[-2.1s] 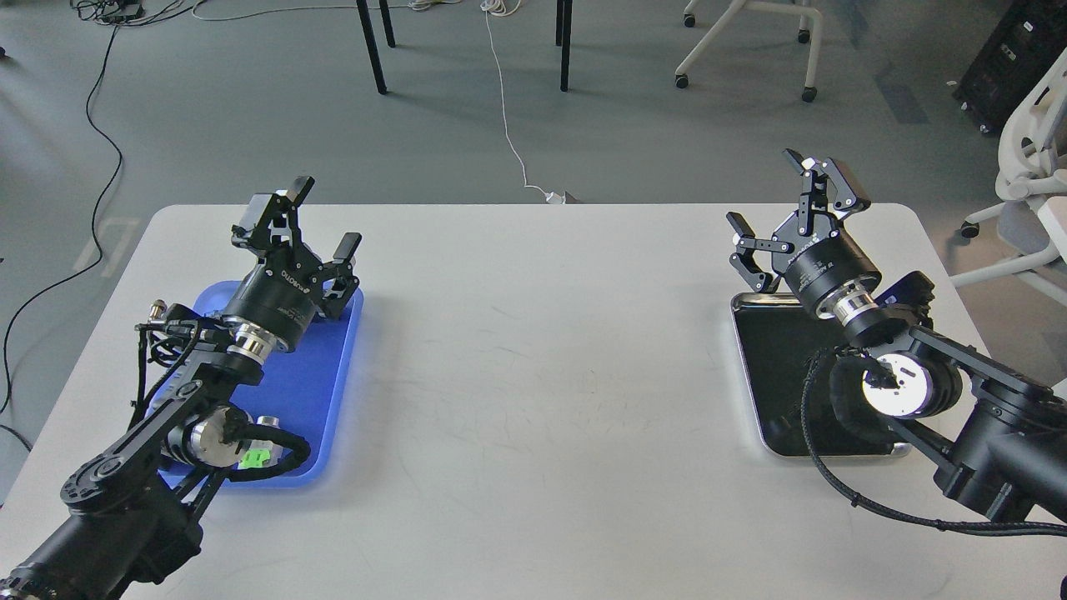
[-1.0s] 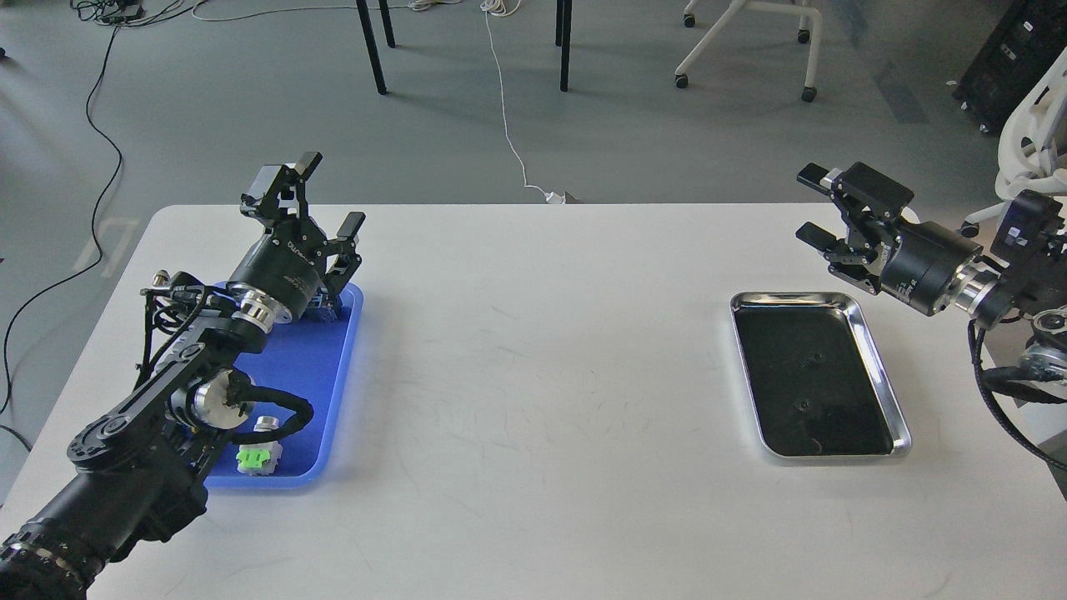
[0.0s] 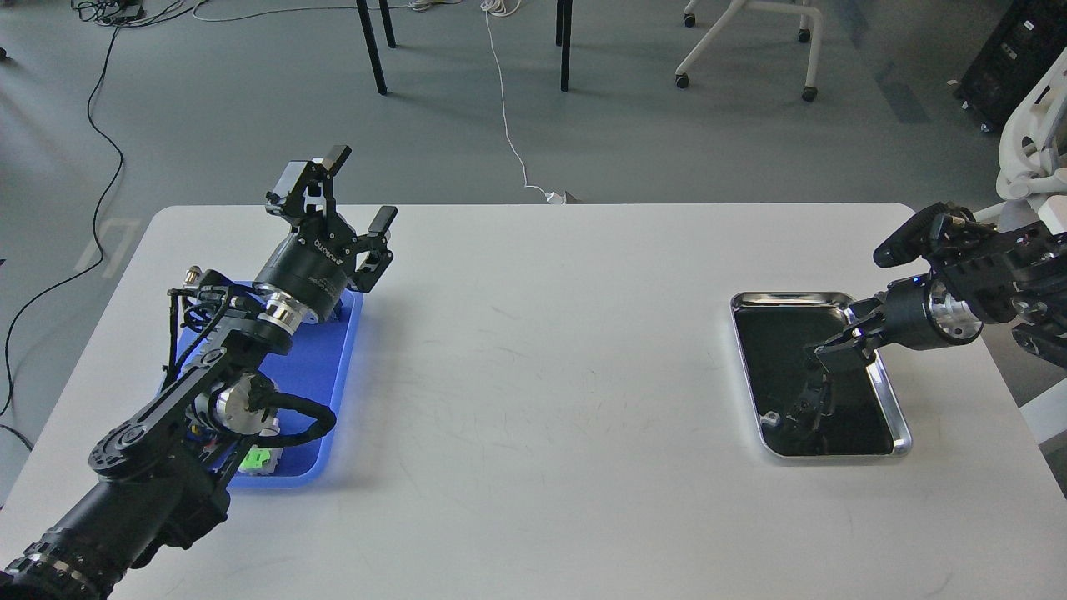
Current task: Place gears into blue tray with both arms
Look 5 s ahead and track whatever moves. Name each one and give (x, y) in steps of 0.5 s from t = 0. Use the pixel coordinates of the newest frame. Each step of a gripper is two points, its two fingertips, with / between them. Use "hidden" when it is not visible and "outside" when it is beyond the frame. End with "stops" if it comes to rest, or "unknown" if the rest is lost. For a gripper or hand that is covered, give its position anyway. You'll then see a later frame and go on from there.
small black gear: (814, 358) (814, 358) (814, 358) (814, 358) (814, 358) (814, 359) (814, 361) (792, 341) (674, 312) (548, 355) (546, 372)
robot's left gripper: (342, 152)/(388, 206) (340, 150)/(387, 205) (337, 149)/(383, 204) (337, 146)/(384, 201) (336, 145)/(383, 200) (336, 145)/(383, 201) (338, 141)/(385, 197) (336, 138)/(383, 194) (337, 139)/(384, 195) (325, 141)/(372, 197) (322, 142)/(368, 198)
robot's right gripper: (815, 355)/(857, 317) (791, 356)/(825, 314) (811, 365)/(835, 334) (816, 366)/(835, 342) (810, 367)/(828, 343) (808, 374)/(826, 351) (813, 373)/(824, 359) (792, 337)/(804, 322) (653, 318)/(664, 303) (547, 360)/(557, 345) (539, 385)/(551, 371)

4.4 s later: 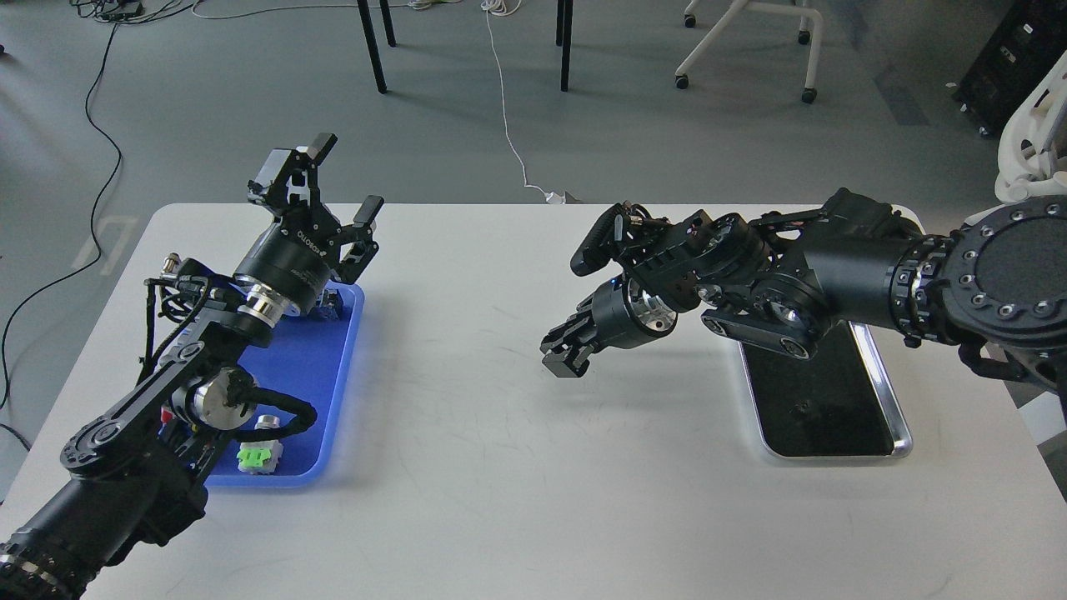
small black gear: (549, 353) (546, 371) (544, 387) (545, 385) (545, 385) (545, 385) hidden (545, 385) (545, 385) (545, 385) (541, 356)
robot's left gripper: (327, 140)/(374, 196) (322, 142)/(368, 198) (322, 142)/(368, 198) (322, 142)/(369, 198) (314, 133)/(362, 190) (426, 171)/(437, 217) (577, 382)/(544, 331) (563, 412)/(536, 360) (556, 407)/(535, 369) (552, 400)/(540, 378) (552, 391)/(547, 382)
robot's right gripper: (547, 358)/(557, 342) (544, 380)/(555, 365) (542, 394)/(553, 379) (550, 387)/(561, 372) (479, 325)/(519, 303) (714, 146)/(691, 210) (833, 210)/(777, 265) (853, 213)/(797, 267) stops

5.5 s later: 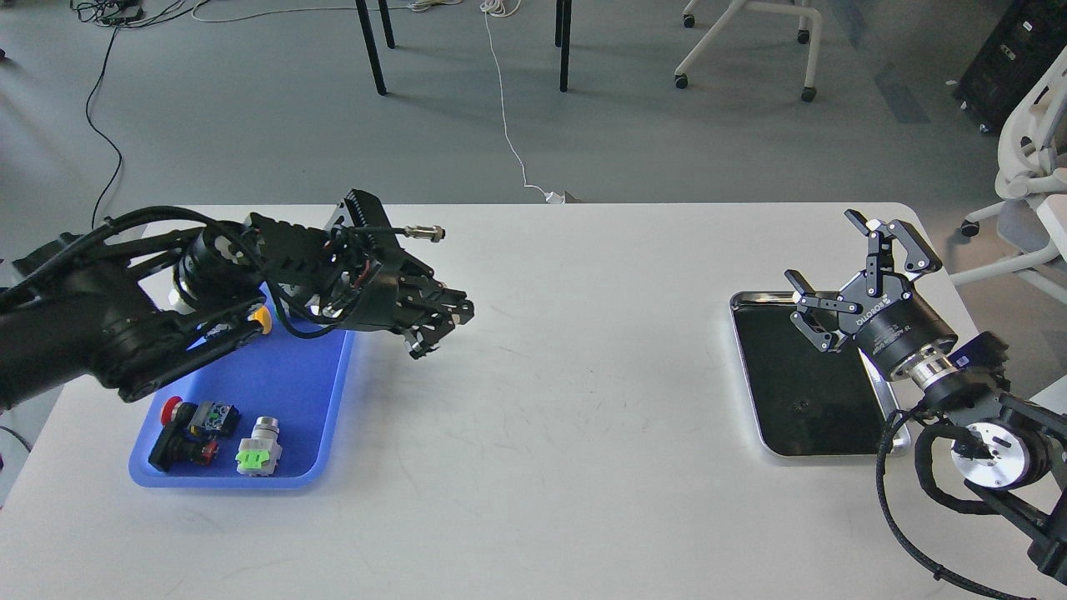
small black gear: (467, 308) (277, 365) (260, 368) (252, 373) stops
robot's left gripper: (454, 314)/(449, 304) (276, 369)/(268, 360) (259, 369)/(248, 359) (327, 255)/(287, 244) (284, 61)/(306, 121) (255, 56)/(302, 119) (276, 73)/(323, 136) (297, 81)/(344, 144) (303, 92)/(349, 154) (318, 106)/(360, 168) (321, 107)/(363, 169)
robot's right gripper: (847, 214)/(791, 269) (834, 213)/(779, 268) (833, 212)/(778, 267) (829, 213)/(774, 269) (811, 207)/(757, 263) (795, 223)/(745, 279) (795, 227)/(745, 283) (797, 222)/(749, 279) (813, 266)/(824, 310) (827, 352)/(876, 330) (815, 413)/(855, 371)

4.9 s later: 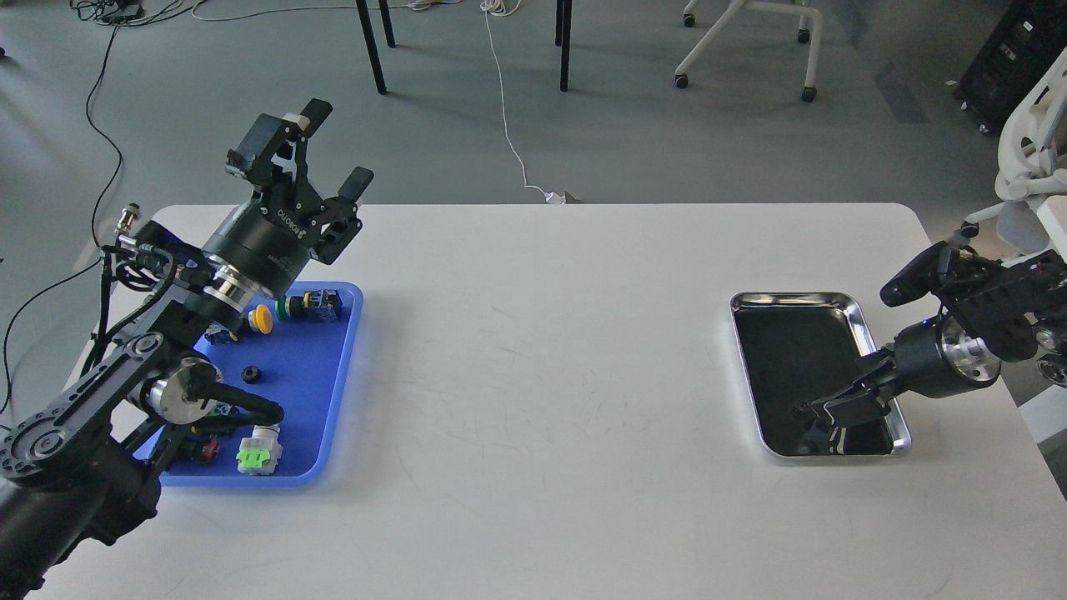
small black gear: (804, 407) (804, 407) (804, 407) (804, 407) (776, 373) (748, 340) (635, 350) (551, 397) (545, 408) stops
robot's left gripper: (320, 107)/(363, 169) (318, 108)/(361, 170) (314, 109)/(357, 170) (314, 109)/(356, 171) (314, 108)/(356, 171) (313, 108)/(355, 170) (297, 104)/(339, 166) (298, 113)/(339, 175) (297, 119)/(338, 181) (294, 119)/(334, 180) (275, 100)/(323, 159)
robot's right gripper: (820, 410)/(861, 370) (805, 422)/(840, 379) (799, 417)/(822, 386) (796, 421)/(814, 394) (804, 418)/(814, 405) (793, 373)/(798, 365) (630, 356)/(635, 348) (550, 405)/(555, 394) (552, 416)/(557, 404) (534, 351)/(566, 323) (686, 203)/(678, 257)

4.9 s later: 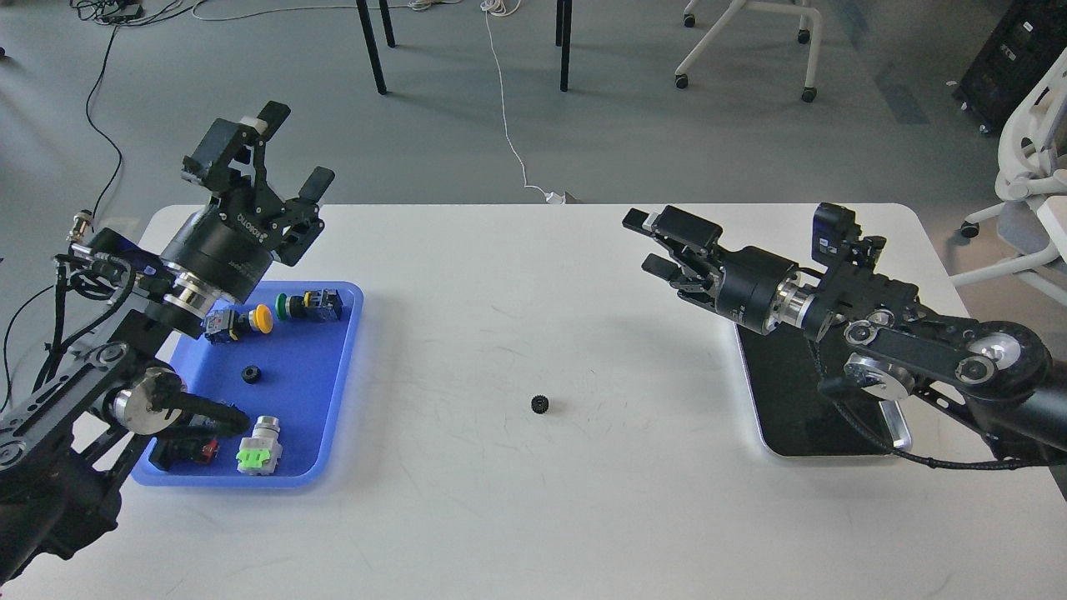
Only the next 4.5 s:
small black gear: (540, 403) hidden hidden (540, 403) (540, 403) (498, 366) (353, 356) (288, 377) (284, 389) (278, 396)
robot's left gripper: (275, 105)/(323, 165) (508, 266)/(480, 272) (559, 406)/(534, 349) (562, 429)/(545, 380) (548, 418)/(541, 399) (515, 392)/(508, 373) (338, 351)/(326, 336) (299, 378)/(285, 365) (287, 378)/(273, 365) (377, 214)/(346, 232)
robot's right gripper: (645, 211)/(654, 258) (831, 217)/(773, 267) (868, 237)/(804, 283) (883, 236)/(818, 282) (882, 243)/(818, 289) (882, 243)/(818, 289) (875, 244)/(811, 289) (875, 245)/(811, 291) (875, 245)/(811, 291) (864, 219)/(800, 269)

